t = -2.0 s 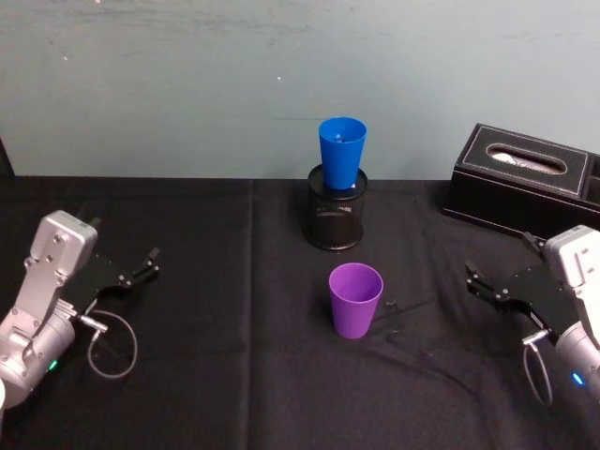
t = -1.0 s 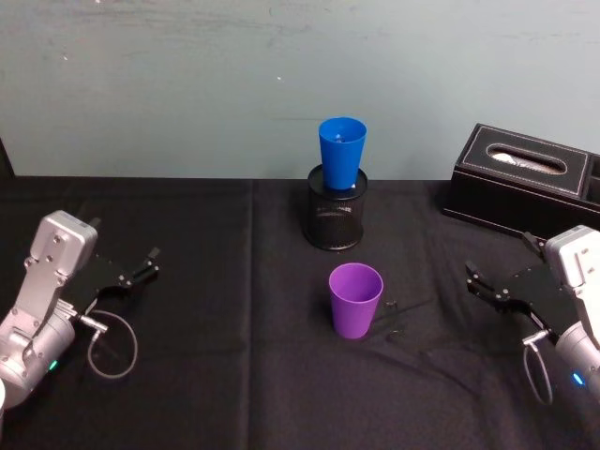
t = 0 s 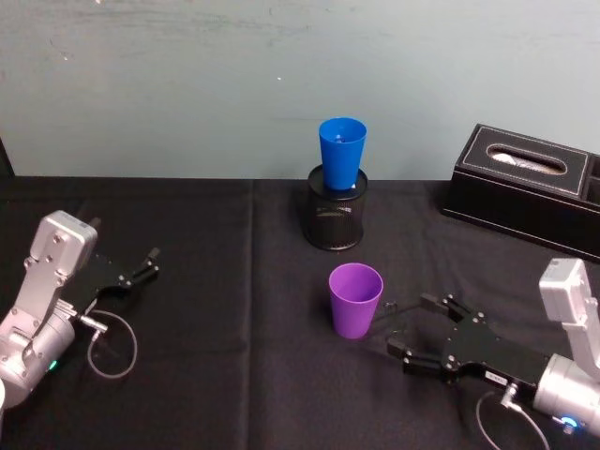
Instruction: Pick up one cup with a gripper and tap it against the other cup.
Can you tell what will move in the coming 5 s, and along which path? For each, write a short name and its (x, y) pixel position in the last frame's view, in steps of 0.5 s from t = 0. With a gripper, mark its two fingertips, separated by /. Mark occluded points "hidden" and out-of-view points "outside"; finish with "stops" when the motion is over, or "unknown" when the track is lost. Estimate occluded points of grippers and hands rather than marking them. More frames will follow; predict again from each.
purple plastic cup: (355, 299) (355, 299) (355, 299) (355, 299) (355, 299) (355, 299) (355, 299) (355, 299) (353, 298) (356, 256) (358, 214)
robot's right gripper: (393, 350)/(425, 305) (361, 339)/(393, 295) (346, 323)/(380, 283) (337, 314)/(373, 278) (339, 312)/(371, 279) (341, 309)/(367, 282) (342, 309)/(367, 282) (342, 309)/(367, 282) (341, 309)/(366, 282) (341, 279)/(366, 251) (345, 224)/(371, 196)

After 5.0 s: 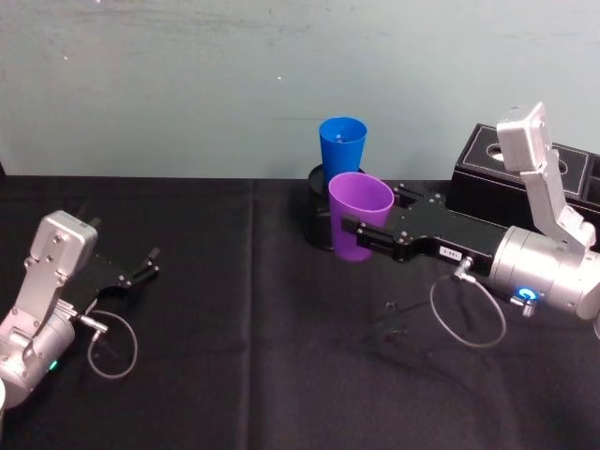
purple plastic cup: (358, 214) (358, 214) (359, 215) (359, 216) (359, 216) (356, 213) (352, 209) (347, 188) (346, 165) (344, 151) (343, 145)
robot's right gripper: (345, 224)/(371, 196) (345, 224)/(371, 196) (345, 224)/(372, 196) (345, 225)/(371, 197) (345, 225)/(371, 197) (345, 225)/(371, 197) (342, 224)/(368, 196) (330, 192)/(359, 169) (331, 167)/(362, 148) (328, 153)/(360, 136) (328, 148)/(359, 132)

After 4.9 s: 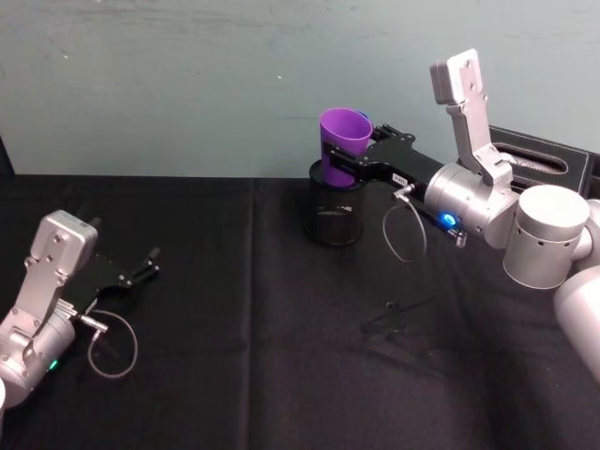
purple plastic cup: (343, 145) (343, 146) (343, 146) (343, 146) (343, 146) (343, 146) (342, 148) (344, 156) (346, 175) (351, 190) (355, 213)
robot's right gripper: (327, 148)/(359, 131) (327, 149)/(359, 132) (327, 149)/(358, 132) (327, 149)/(358, 132) (327, 149)/(358, 132) (327, 149)/(358, 132) (327, 149)/(358, 132) (326, 157)/(357, 140) (331, 178)/(360, 160) (333, 193)/(361, 173) (344, 218)/(369, 193)

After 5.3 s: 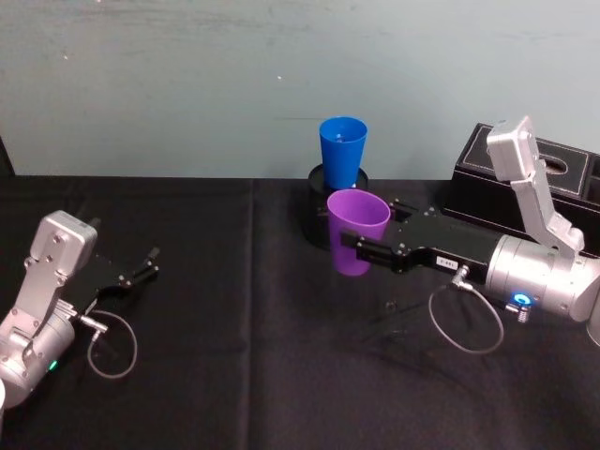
purple plastic cup: (356, 230) (352, 245) (352, 245) (352, 245) (352, 245) (350, 251) (342, 280) (336, 303) (335, 310) stops
robot's right gripper: (344, 238)/(368, 211) (339, 255)/(362, 226) (340, 254)/(362, 225) (340, 254)/(363, 225) (340, 254)/(363, 225) (340, 254)/(362, 225) (333, 283)/(355, 252) (326, 321)/(345, 287) (324, 323)/(343, 290) (322, 331)/(347, 287) (344, 263)/(382, 224)

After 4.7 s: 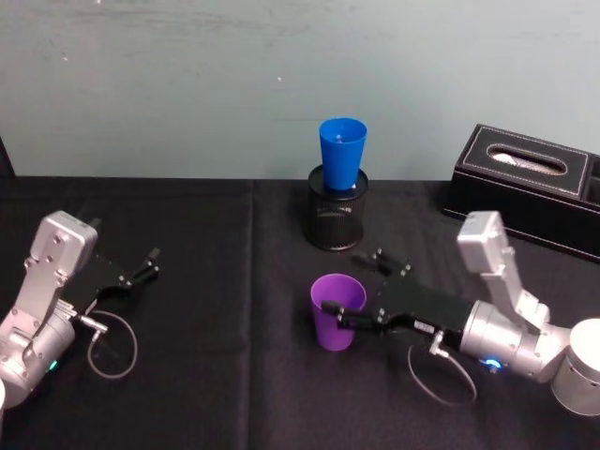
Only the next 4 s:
robot's right gripper: (323, 308)/(352, 261) (376, 250)/(420, 222) (394, 258)/(441, 236) stops

